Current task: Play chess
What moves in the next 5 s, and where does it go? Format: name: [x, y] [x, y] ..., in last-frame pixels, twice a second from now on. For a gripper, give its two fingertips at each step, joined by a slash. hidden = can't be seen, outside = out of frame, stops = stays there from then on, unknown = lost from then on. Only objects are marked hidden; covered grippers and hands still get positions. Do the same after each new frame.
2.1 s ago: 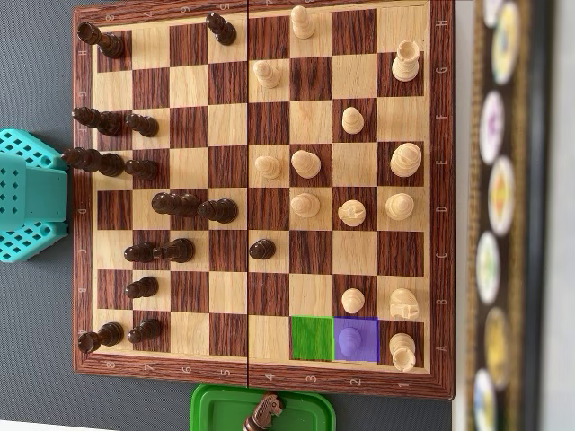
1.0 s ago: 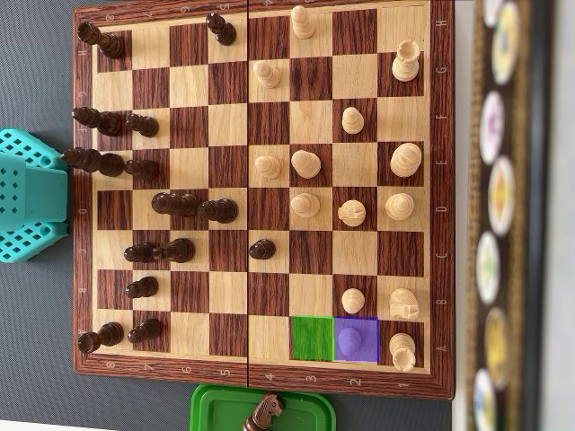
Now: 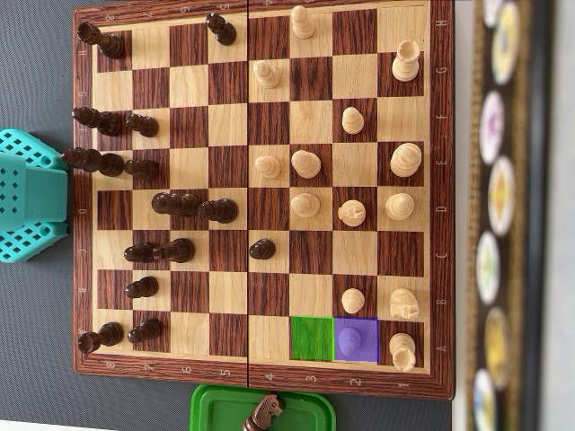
gripper: outside outside outside outside [93, 271]/[87, 294] [189, 278]/[185, 298] [268, 306]/[264, 324] [305, 328]/[302, 345] [329, 336]/[327, 368] [343, 334]/[341, 365] [353, 336]/[352, 367]

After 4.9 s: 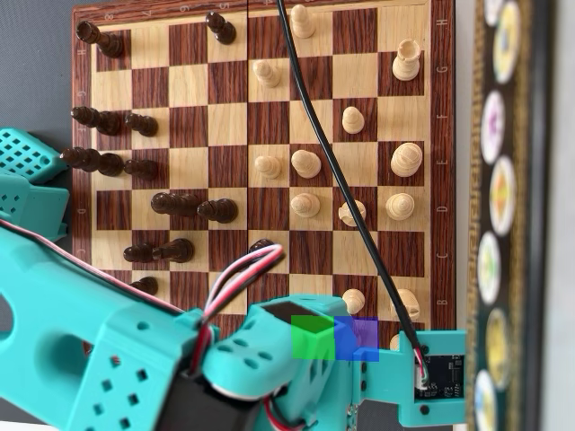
white pawn: [349, 341] [349, 341] [349, 341] [349, 341] [349, 341] [329, 349] [314, 345] stops
gripper: [353, 336]/[352, 367] [353, 337]/[352, 356] [353, 337]/[352, 352] [352, 337]/[352, 343] [353, 338]/[353, 344] [331, 353]/[330, 360] [304, 338]/[303, 344] [308, 340]/[308, 346] [308, 341]/[308, 347] [307, 342]/[307, 349] [311, 344]/[310, 366]

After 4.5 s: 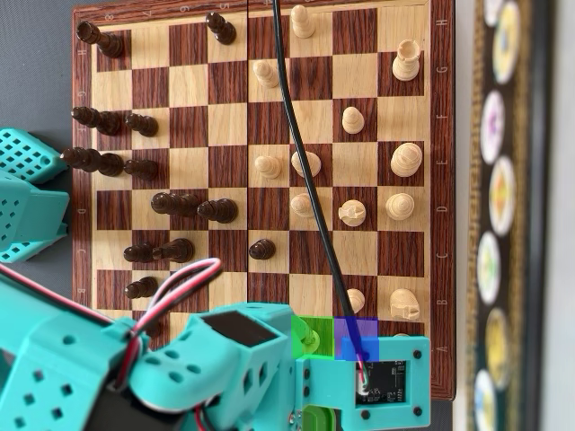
gripper: [307, 342]/[307, 349] [311, 344]/[310, 366] [301, 356]/[299, 382] [221, 348]/[216, 377] [195, 264]/[190, 293] [216, 180]/[214, 213] [151, 153]/[149, 197] outside outside outside outside

